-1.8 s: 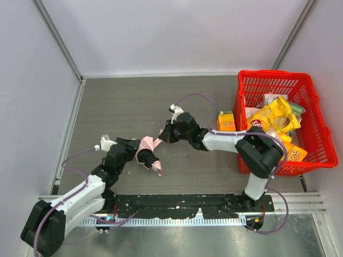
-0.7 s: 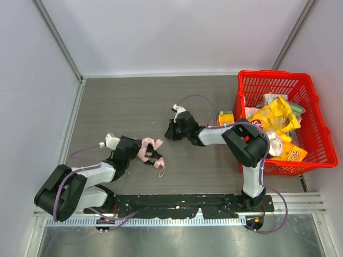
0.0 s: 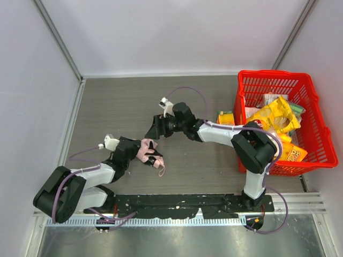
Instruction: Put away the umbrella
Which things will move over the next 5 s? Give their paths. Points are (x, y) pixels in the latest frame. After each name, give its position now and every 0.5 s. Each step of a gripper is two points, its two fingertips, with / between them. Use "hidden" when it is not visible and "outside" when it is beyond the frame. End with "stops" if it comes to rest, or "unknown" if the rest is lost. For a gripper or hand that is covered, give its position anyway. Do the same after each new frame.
robot's left gripper: (135, 146)/(138, 141) (135, 147)/(137, 142) (136, 147)/(138, 141) (135, 148)/(137, 143) (134, 149)/(136, 143) (134, 151)/(136, 137) (123, 168)/(126, 151) (128, 159)/(133, 140) (132, 154)/(139, 136) (137, 155)/(145, 140) (139, 152)/(143, 146)
robot's right gripper: (146, 137)/(154, 134) (141, 156)/(149, 151) (140, 158)/(146, 152) (139, 161)/(145, 153) (139, 161)/(144, 154) (140, 160)/(144, 153) (143, 154)/(149, 148) stops

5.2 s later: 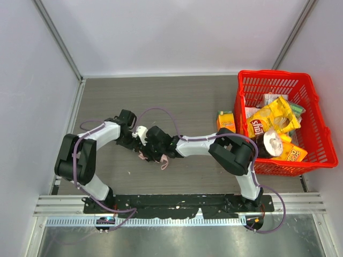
pink and black folding umbrella: (147, 149) (148, 149) (149, 142) (148, 118) (146, 105) (146, 102) (146, 100) (146, 99) (146, 98) (146, 98) (148, 102)
robot's left gripper: (140, 151)/(142, 146) (140, 151)/(142, 146) (138, 144)/(139, 139) (136, 115)/(136, 110) (135, 101)/(134, 96) (135, 98)/(133, 93) stops
robot's right gripper: (145, 155)/(149, 148) (147, 157)/(153, 148) (149, 148)/(158, 139) (174, 118)/(183, 122) (161, 119)/(162, 130) (150, 127)/(150, 137) (155, 125)/(155, 138) (145, 130)/(145, 140) (144, 133)/(143, 137) (139, 128)/(139, 128) (139, 126)/(139, 130)

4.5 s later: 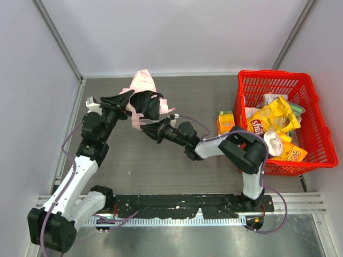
pink and black folding umbrella: (146, 99) (148, 102) (149, 106) (149, 125) (147, 147) (146, 159) (143, 163) (141, 168) stops
robot's left gripper: (136, 95)/(133, 91) (136, 97)/(133, 92) (136, 97)/(133, 92) (137, 126)/(138, 119) (137, 150)/(140, 144) (136, 167)/(140, 163) (134, 169)/(138, 165) stops
robot's right gripper: (139, 128)/(139, 128) (139, 126)/(139, 129) (139, 128)/(139, 128) (153, 102)/(153, 102) (140, 134)/(140, 133) (137, 159)/(137, 159) (136, 165)/(136, 164) (134, 166)/(134, 166) stops

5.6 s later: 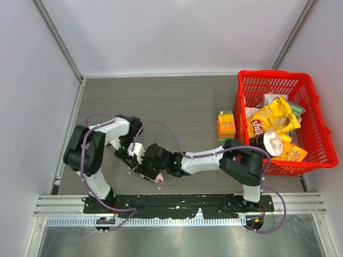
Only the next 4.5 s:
pink and black folding umbrella: (144, 169) (145, 169) (148, 166) (150, 156) (150, 154) (153, 157) (160, 133) (159, 114) (157, 101) (156, 99)
robot's left gripper: (134, 171)/(137, 166) (134, 171)/(138, 166) (137, 162)/(140, 157) (137, 145)/(140, 139) (138, 155)/(141, 149) (133, 156)/(141, 139) (114, 139)/(124, 125) (120, 141)/(131, 130) (121, 141)/(132, 132) (121, 143)/(132, 133)
robot's right gripper: (134, 172)/(135, 171) (134, 180)/(136, 176) (147, 174)/(152, 166) (152, 161)/(162, 150) (145, 162)/(152, 151) (148, 161)/(152, 155) (159, 142)/(163, 140) (147, 103)/(151, 105) (148, 98)/(158, 101) (161, 96)/(175, 97)

